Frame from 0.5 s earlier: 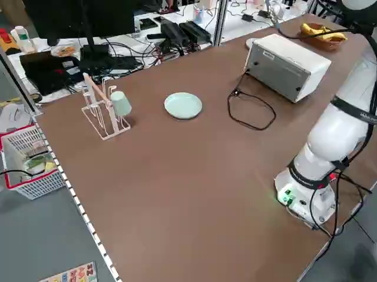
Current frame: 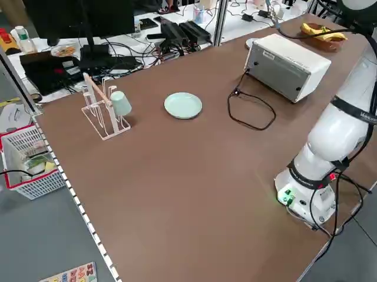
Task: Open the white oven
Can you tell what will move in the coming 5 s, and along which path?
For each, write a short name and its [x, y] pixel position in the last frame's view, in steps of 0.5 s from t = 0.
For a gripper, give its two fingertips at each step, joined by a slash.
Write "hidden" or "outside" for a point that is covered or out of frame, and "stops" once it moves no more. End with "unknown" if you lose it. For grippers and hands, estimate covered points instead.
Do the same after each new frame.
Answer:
black robot gripper: outside outside [250, 14]/[256, 11] [261, 22]/[276, 15] [277, 37]/[310, 22] [278, 42]/[309, 30] [279, 48]/[308, 38] [279, 52]/[307, 44] stops

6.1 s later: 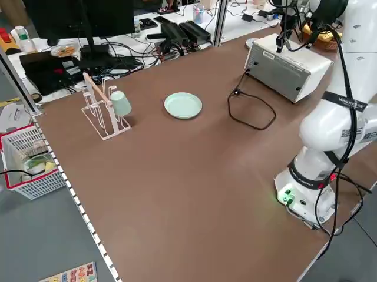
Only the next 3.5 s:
black robot gripper: [279, 52]/[309, 48] [278, 52]/[312, 50] [278, 52]/[315, 52] [272, 39]/[291, 37] [262, 26]/[268, 23] [234, 15]/[246, 11] outside outside

